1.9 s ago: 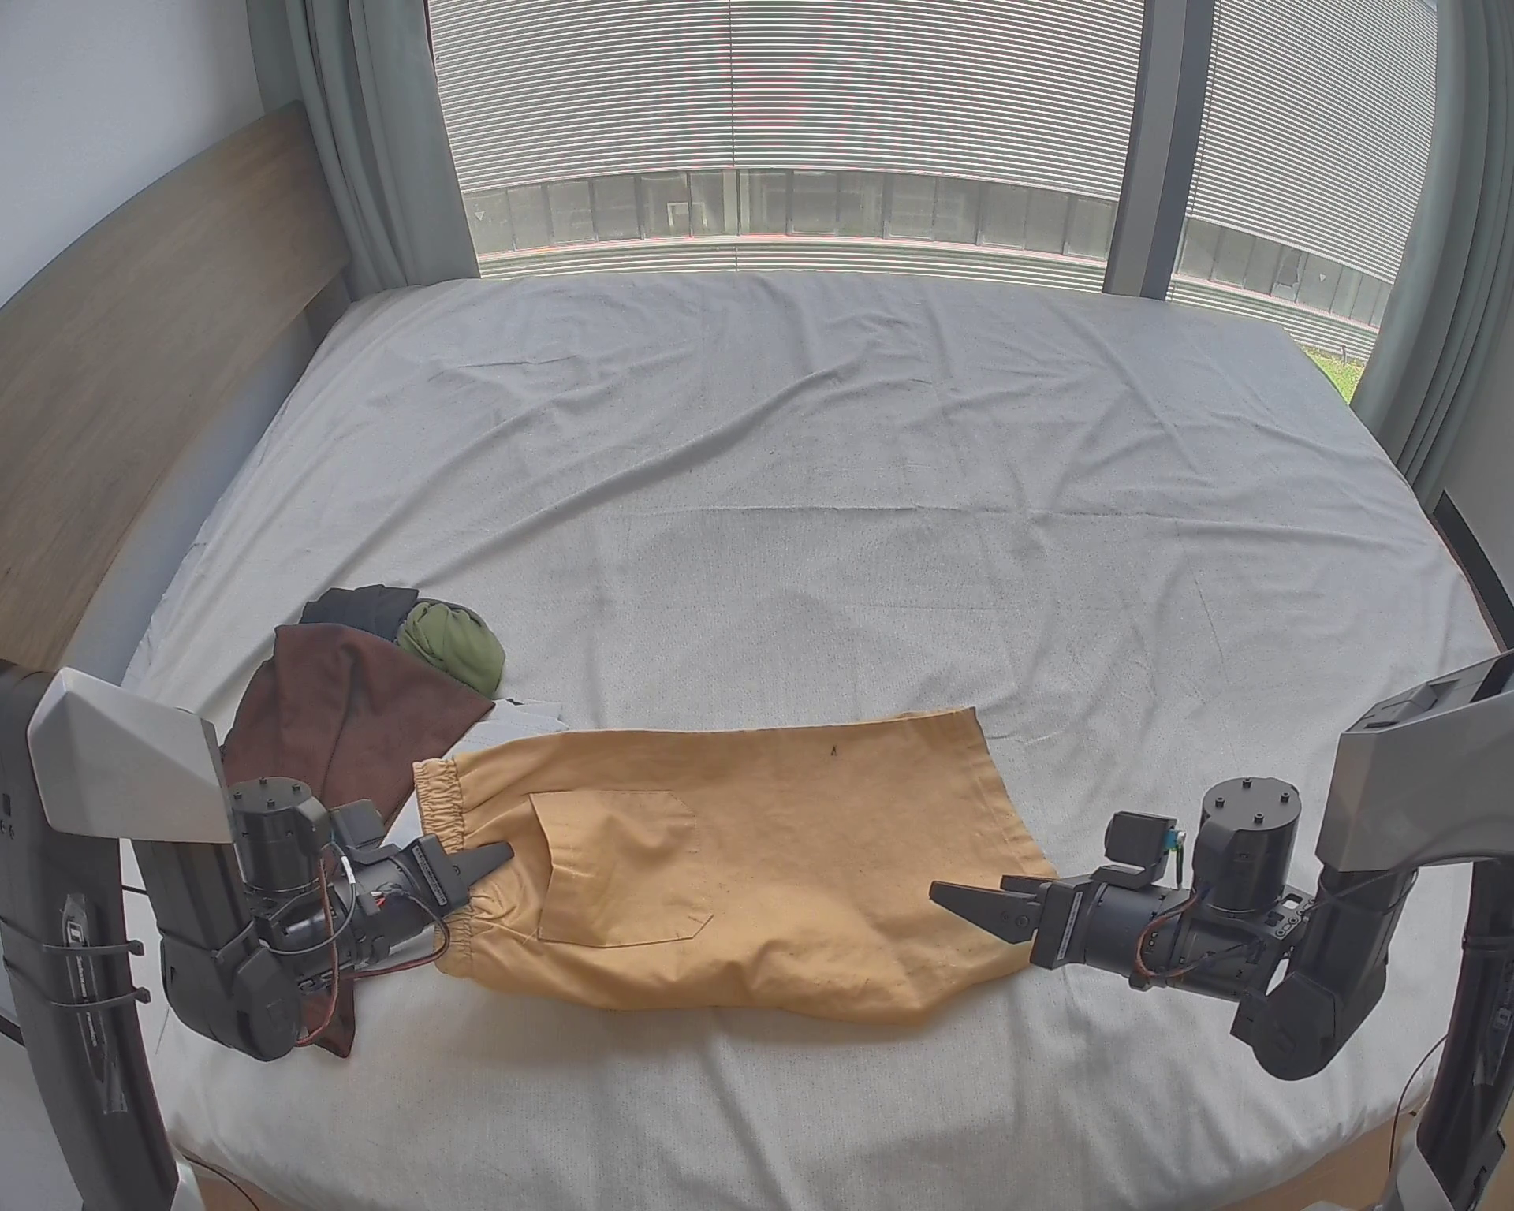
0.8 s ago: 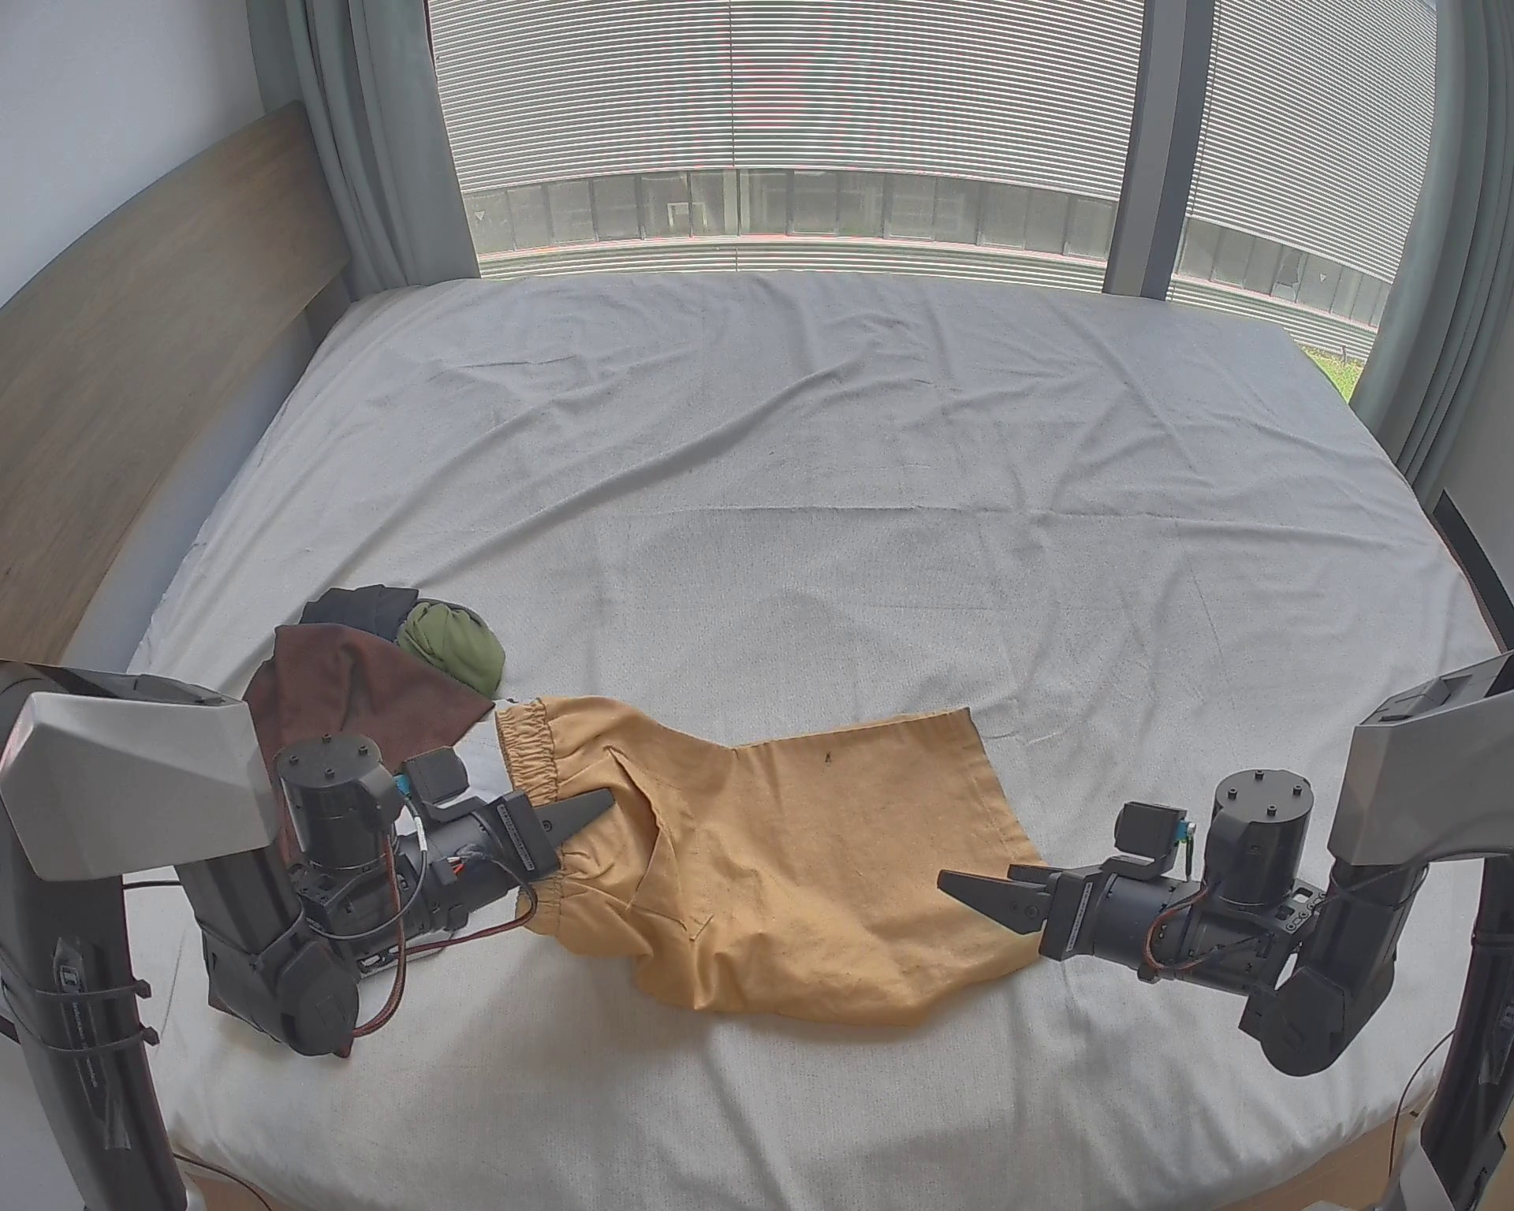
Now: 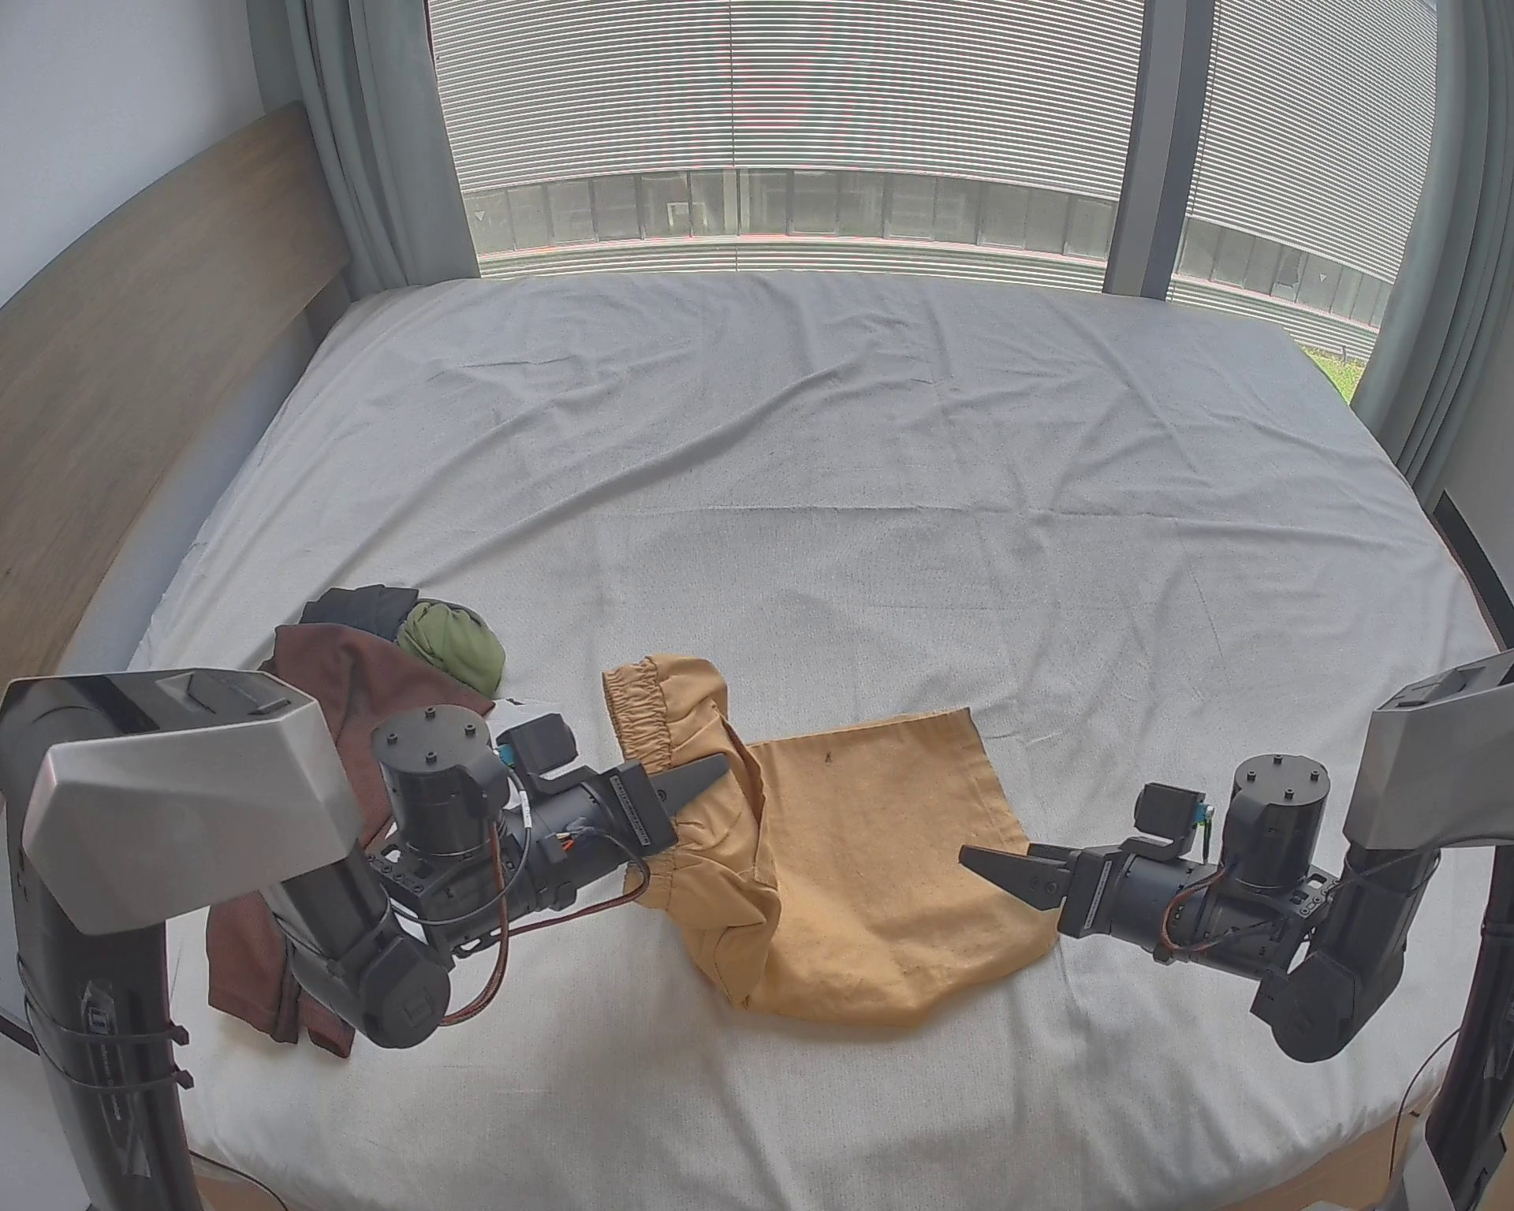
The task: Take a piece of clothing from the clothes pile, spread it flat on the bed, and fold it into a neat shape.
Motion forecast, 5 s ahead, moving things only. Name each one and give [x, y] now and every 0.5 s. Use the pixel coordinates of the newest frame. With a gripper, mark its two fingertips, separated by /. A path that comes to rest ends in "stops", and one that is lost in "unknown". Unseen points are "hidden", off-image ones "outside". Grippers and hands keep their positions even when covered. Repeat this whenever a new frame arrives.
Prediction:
tan shorts: [828, 856] [850, 856] [872, 856] [886, 859] stops
robot's left gripper: [711, 764]/[721, 760] [780, 754]/[791, 750] [845, 771]/[857, 766] [894, 780]/[906, 776] [911, 801]/[923, 798] [870, 830]/[958, 804] [805, 849]/[894, 829] [646, 799]/[729, 781] [578, 810]/[655, 792] [579, 817]/[657, 799] [582, 823]/[660, 806]
robot's right gripper: [966, 846]/[1033, 843] [1012, 803]/[1072, 807] [1049, 767]/[1105, 777] [1065, 754]/[1118, 766] [1065, 754]/[1119, 767] [1061, 759]/[1116, 770] [1046, 802]/[1104, 808] [1020, 872]/[1081, 871] [989, 932]/[1054, 928] [1002, 927]/[1017, 926] [1025, 903]/[1032, 903]

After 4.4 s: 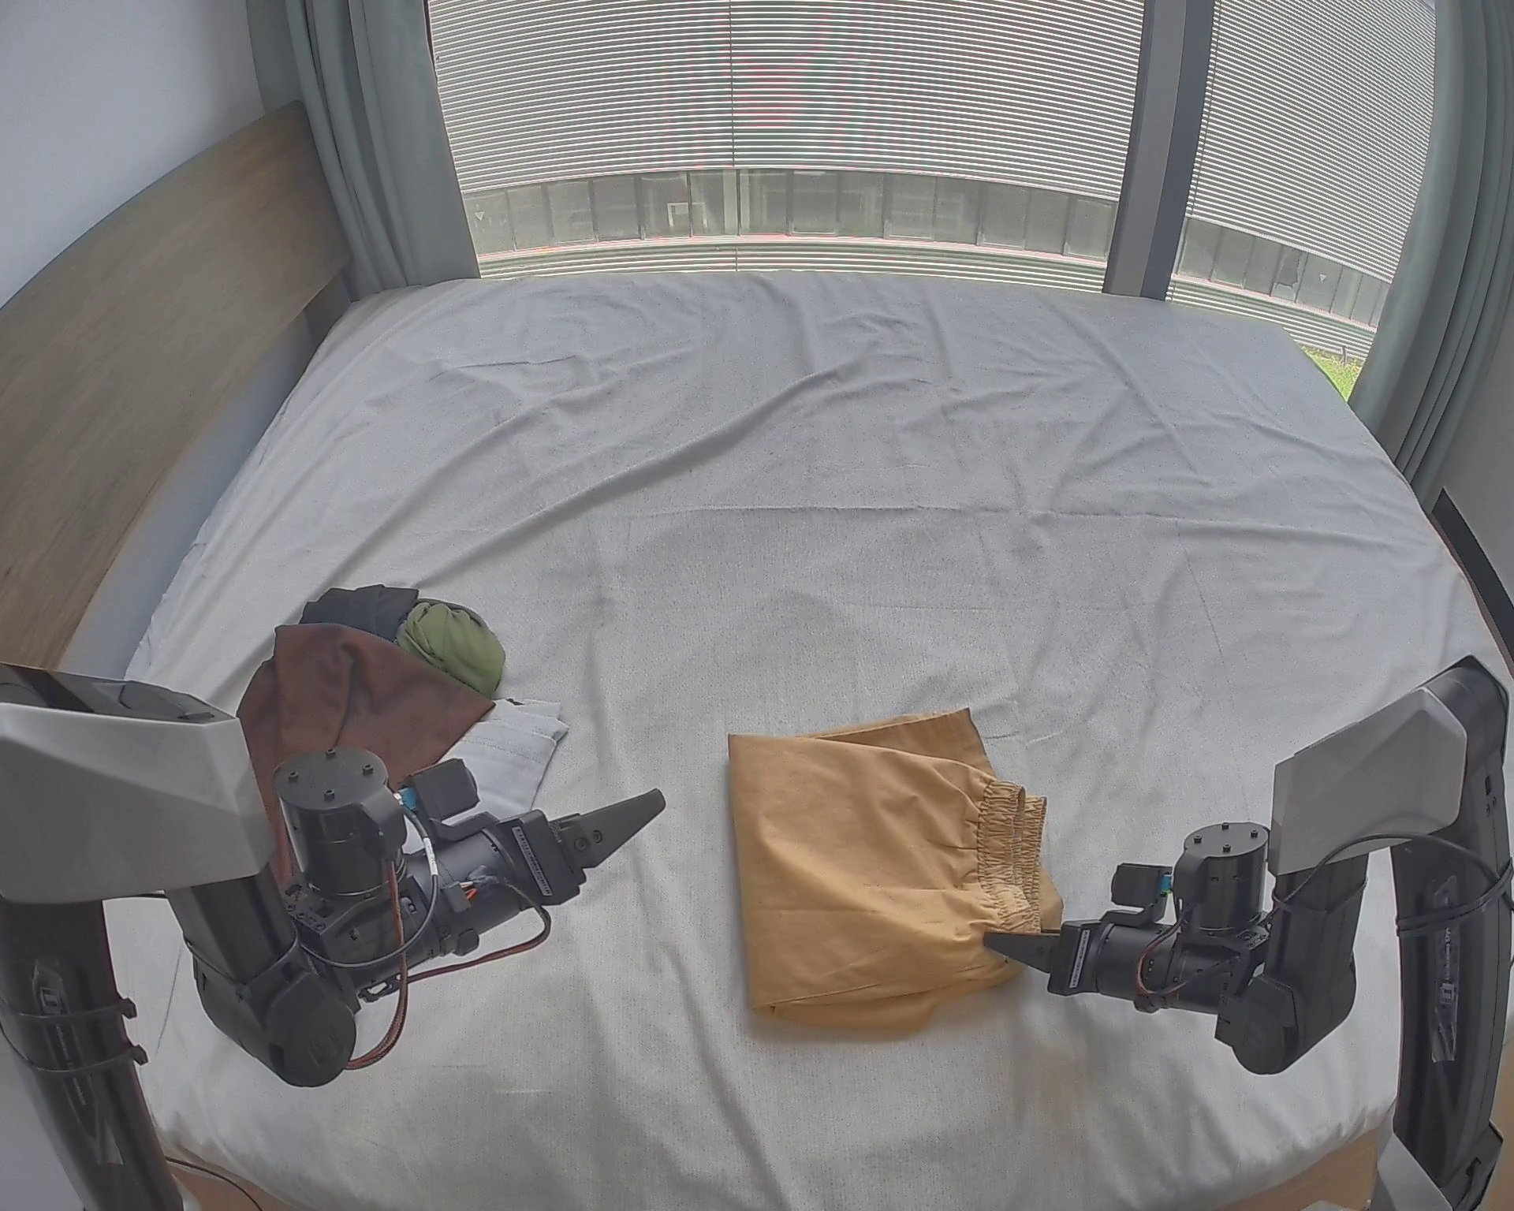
tan shorts: [885, 870] [887, 870] [888, 870] [889, 870] [887, 870] [884, 870] [878, 870] [868, 853] [860, 818] [841, 765] [823, 695]
robot's left gripper: [579, 816]/[657, 798] [581, 822]/[659, 804] [583, 831]/[662, 814] [583, 833]/[661, 816] [578, 827]/[656, 809] [576, 822]/[654, 804] [575, 819]/[652, 800] [564, 807]/[640, 786] [553, 792]/[628, 770] [543, 774]/[617, 750] [536, 771]/[609, 748]
robot's right gripper: [988, 930]/[1030, 927] [1020, 907]/[1027, 907] [1026, 901]/[1039, 901] [1011, 896]/[1077, 895] [974, 909]/[1040, 906] [922, 904]/[989, 903] [948, 905]/[963, 905] [925, 855]/[941, 856] [902, 792]/[916, 792] [870, 704]/[885, 706] [858, 627]/[874, 632]

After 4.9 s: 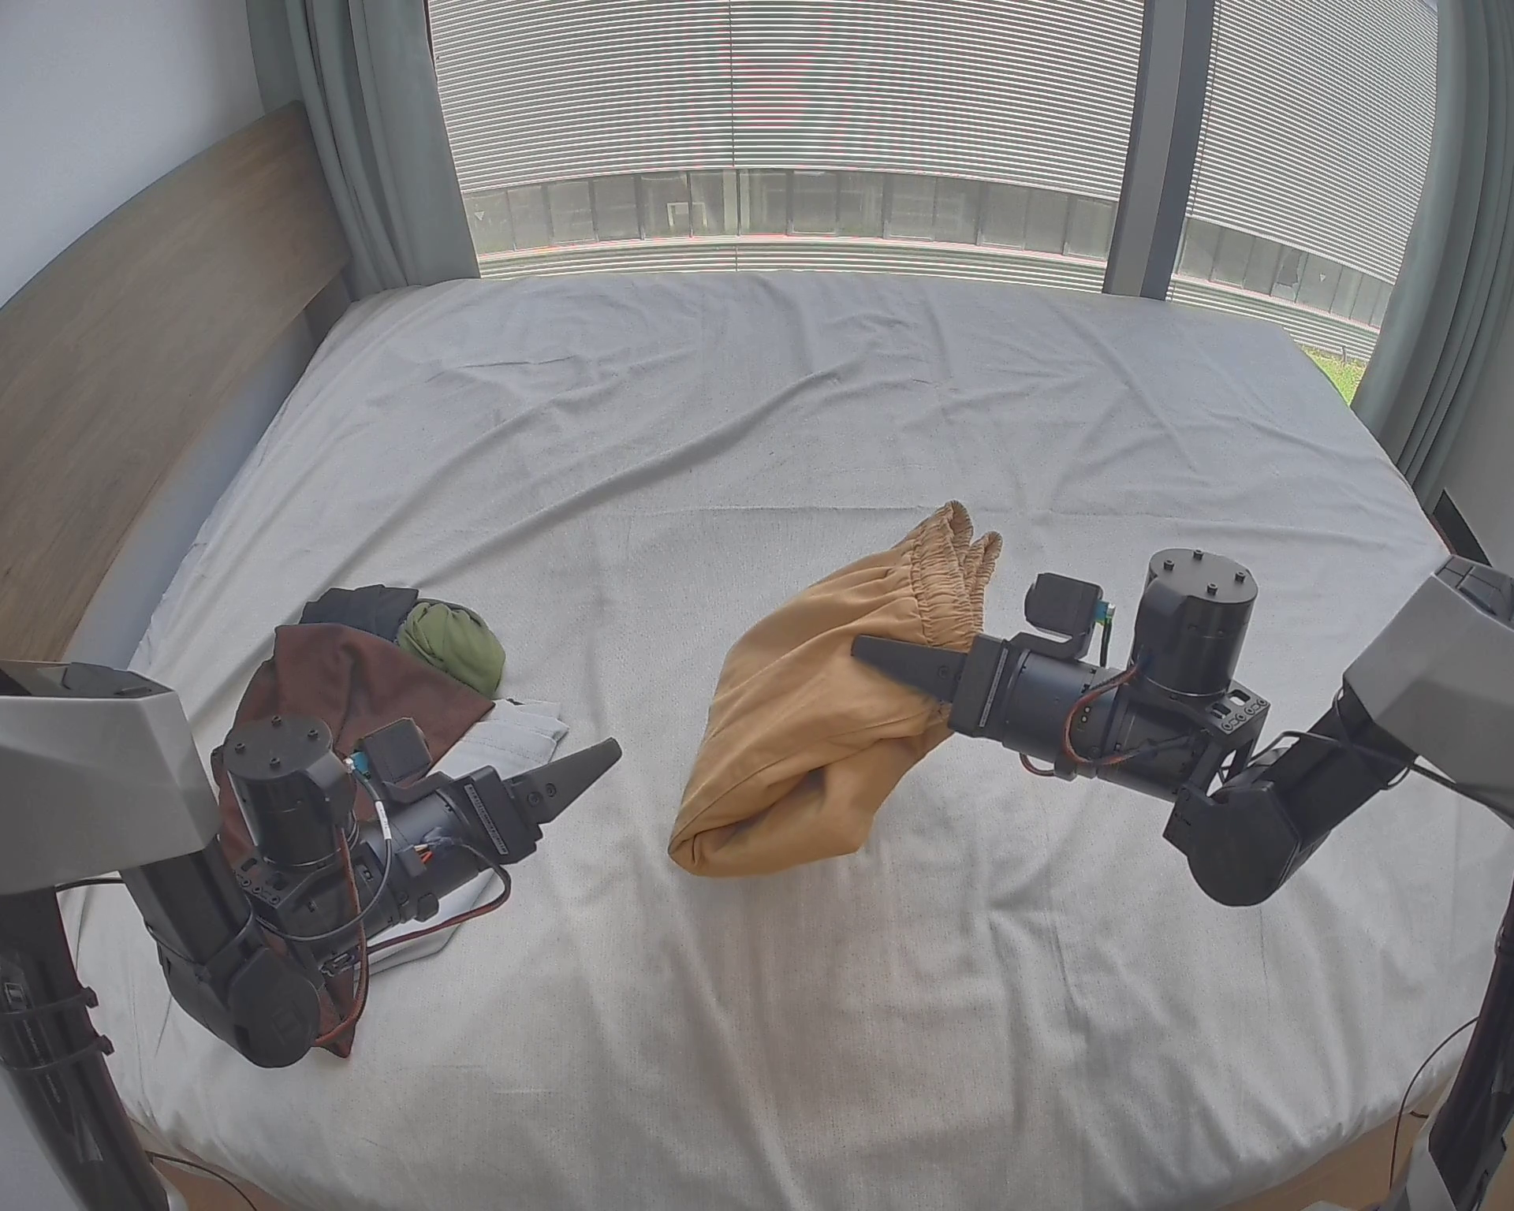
tan shorts: [826, 703] [812, 663] [795, 635] [770, 602] [788, 641] [818, 695] [830, 705] stops
robot's left gripper: [539, 771]/[612, 748] [521, 768]/[592, 744] [519, 767]/[589, 742] [515, 767]/[585, 741] [510, 759]/[577, 733] [507, 753]/[575, 726] [507, 751]/[575, 725] [507, 749]/[575, 723] stops
robot's right gripper: [859, 637]/[875, 642] [843, 577]/[860, 584] [817, 572]/[833, 579] [788, 533]/[805, 540] [813, 580]/[829, 587] [869, 676]/[884, 682] [884, 709]/[907, 716] [881, 804]/[947, 809] [812, 842]/[881, 833] [823, 705]/[886, 715] [855, 756]/[917, 765]

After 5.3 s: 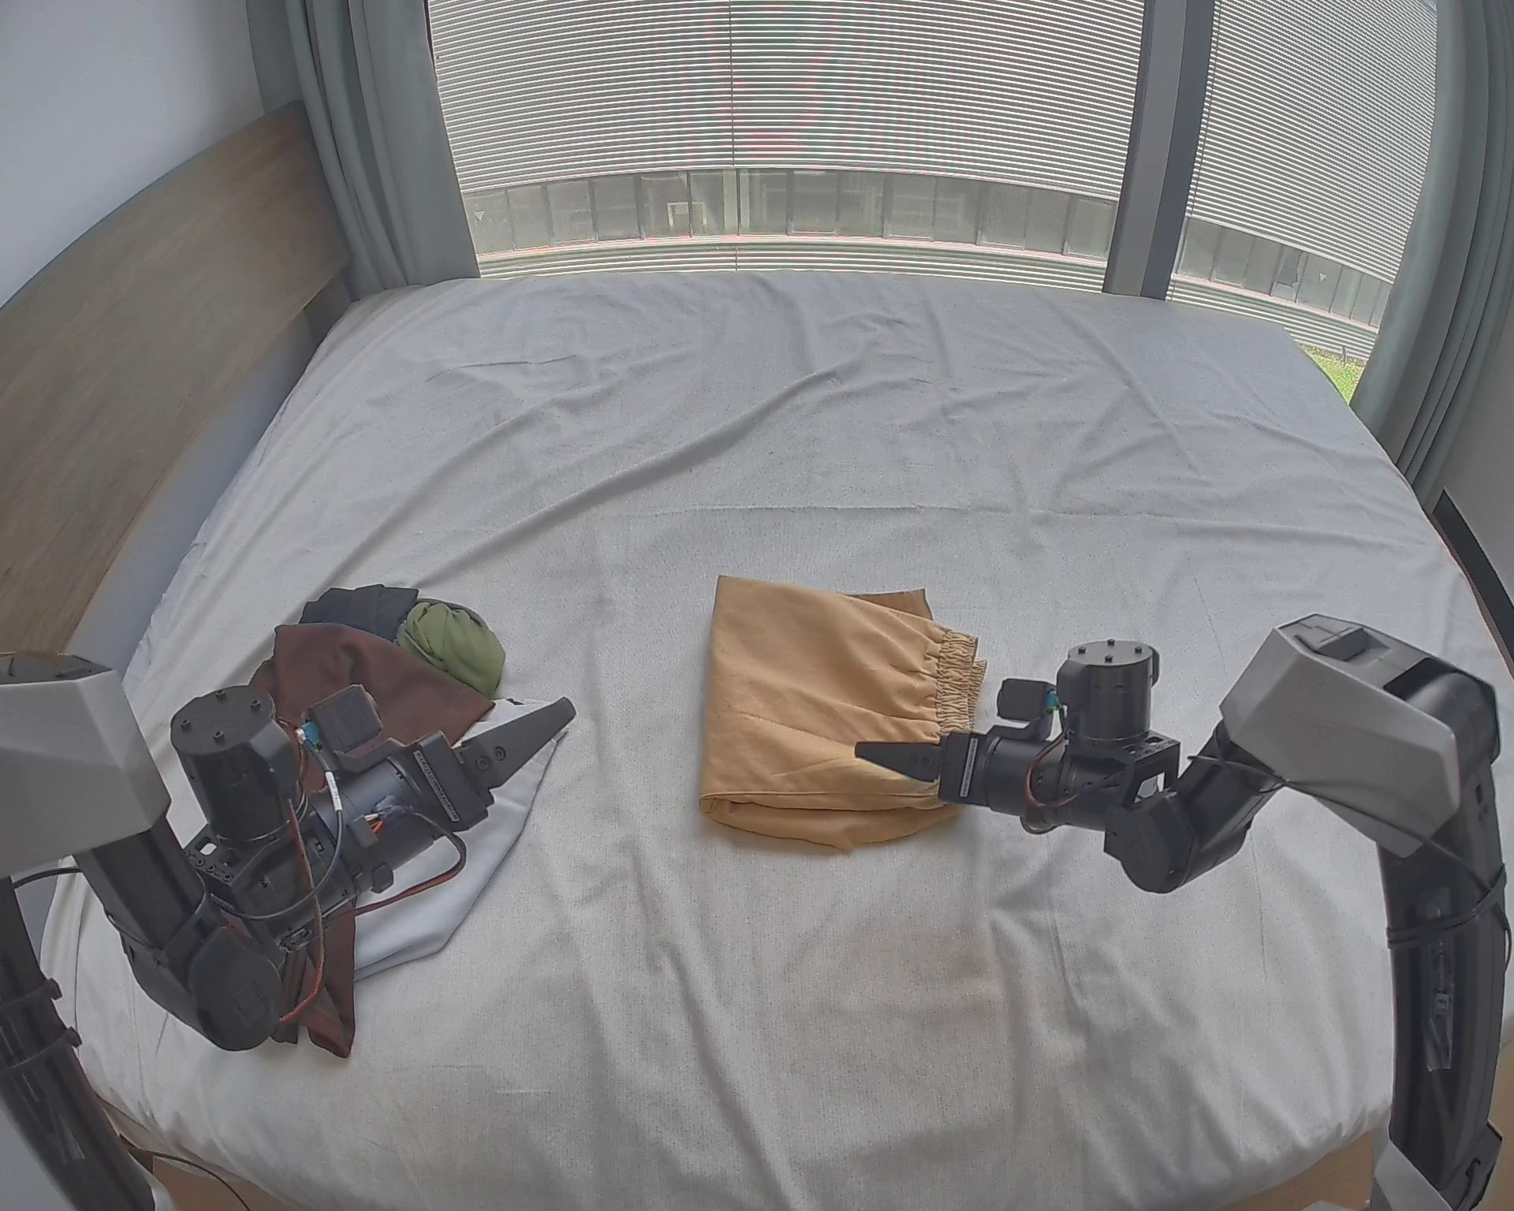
robot's left gripper: [499, 735]/[566, 708] [455, 662]/[515, 645] [342, 665]/[343, 723] [240, 831]/[192, 993] [186, 1035]/outside [120, 1111]/outside [80, 1056]/outside [132, 1191]/outside [127, 1054]/outside [62, 995]/[170, 1076] [39, 998]/[142, 1047]
robot's right gripper: [861, 744]/[925, 752] [956, 524]/[1019, 548] [1317, 430]/[1330, 457] outside outside outside outside [1486, 1046]/outside [1459, 1011]/outside [1480, 959]/outside [1462, 975]/outside

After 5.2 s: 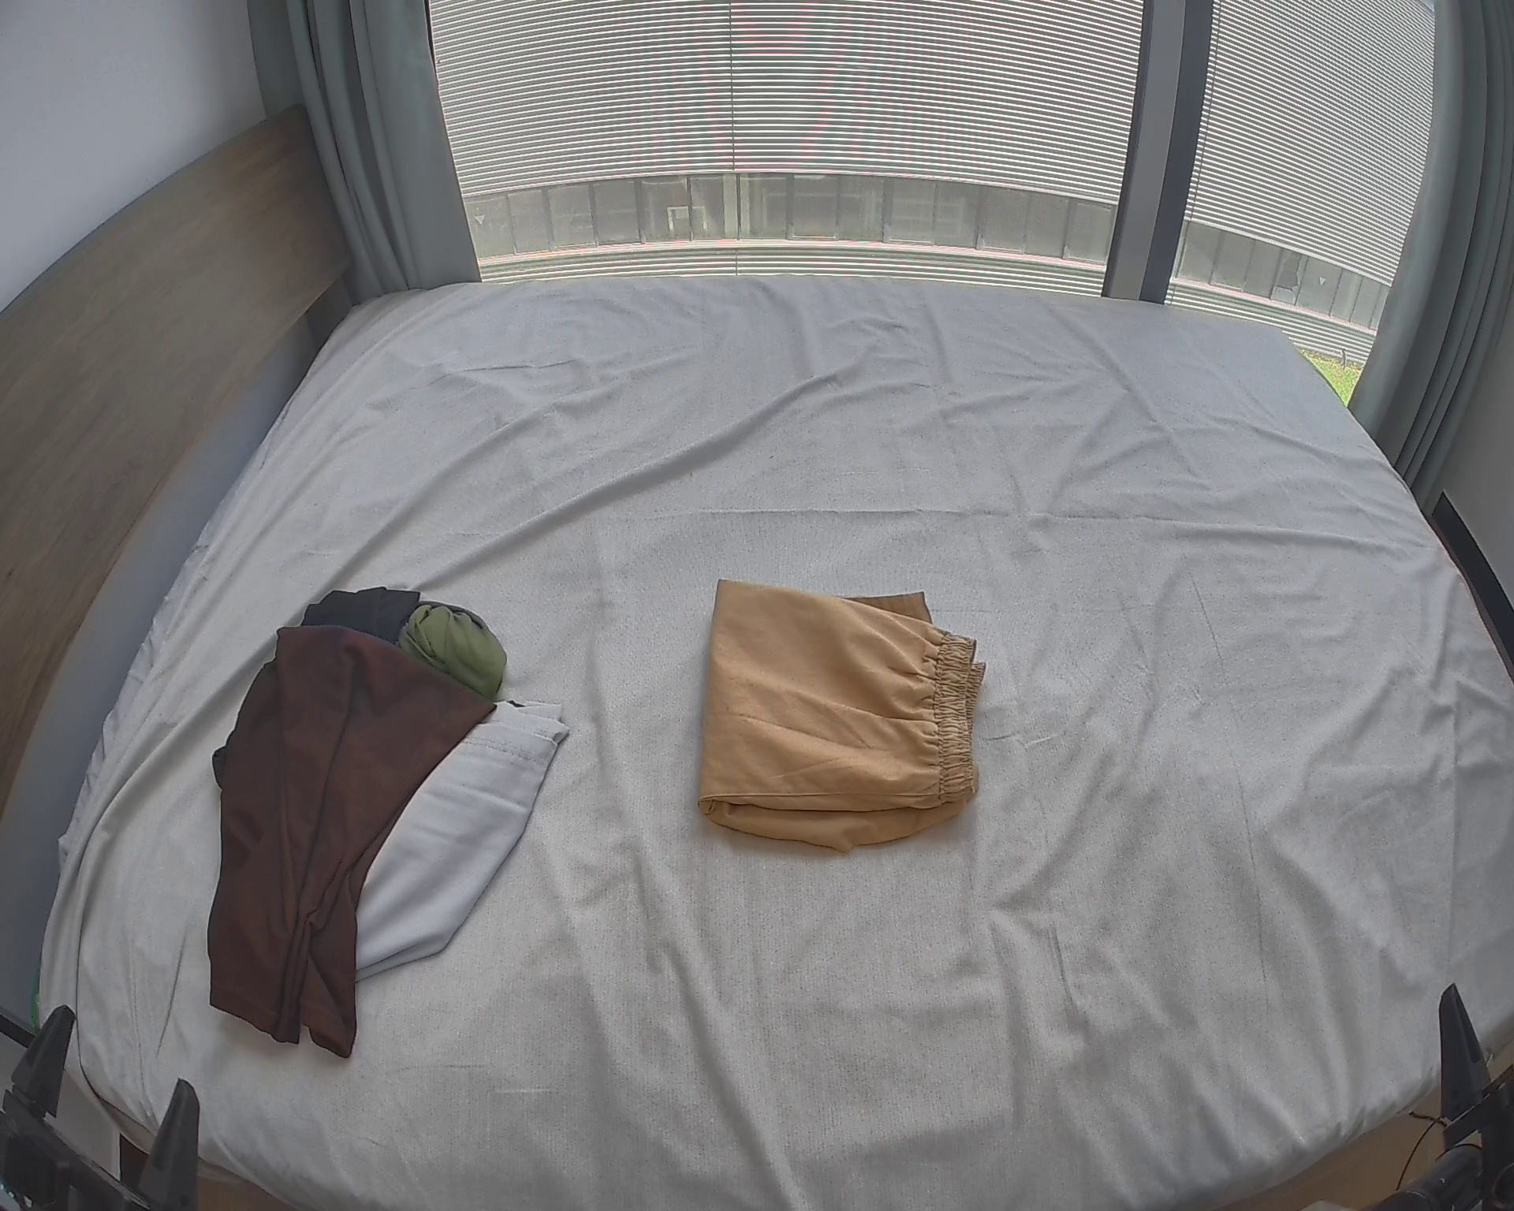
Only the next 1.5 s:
robot's right gripper: [1457, 980]/outside [1434, 1008]/[1510, 940] [1415, 1023]/[1496, 968] [1431, 1007]/[1508, 953]

